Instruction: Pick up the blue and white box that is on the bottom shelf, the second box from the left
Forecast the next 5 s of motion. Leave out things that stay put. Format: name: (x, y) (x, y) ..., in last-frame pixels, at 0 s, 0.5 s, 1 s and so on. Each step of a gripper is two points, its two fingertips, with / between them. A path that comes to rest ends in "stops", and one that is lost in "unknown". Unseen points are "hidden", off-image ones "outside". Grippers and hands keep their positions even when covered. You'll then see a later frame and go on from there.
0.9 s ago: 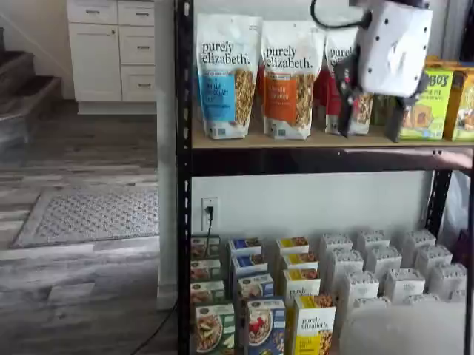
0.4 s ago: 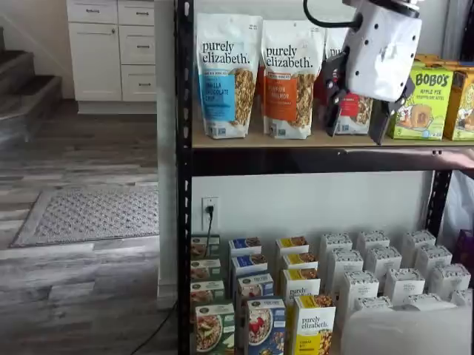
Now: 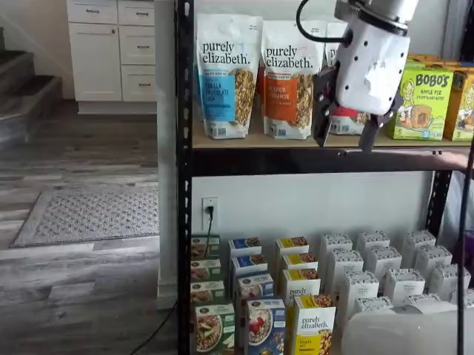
white gripper with black fingers: (322, 146)/(367, 154) (310, 170)/(353, 177) (292, 196)/(334, 203) (279, 222)/(322, 226) (276, 244)/(318, 245) (274, 257)/(314, 258) (272, 268)/(311, 268) (269, 278)/(307, 279) (268, 285)/(305, 285) (268, 290)/(304, 291) (267, 295)/(302, 296)

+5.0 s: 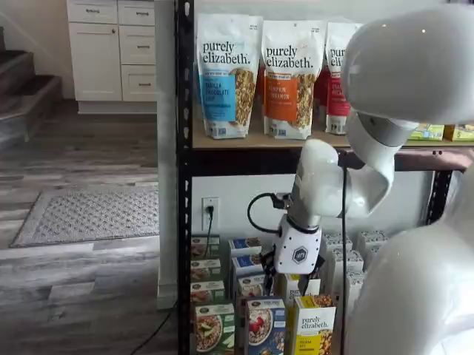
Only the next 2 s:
white gripper with black fingers: (267, 295)/(302, 296) (267, 303)/(301, 302) (266, 310)/(299, 307) (264, 311)/(296, 308) (261, 314)/(293, 311)

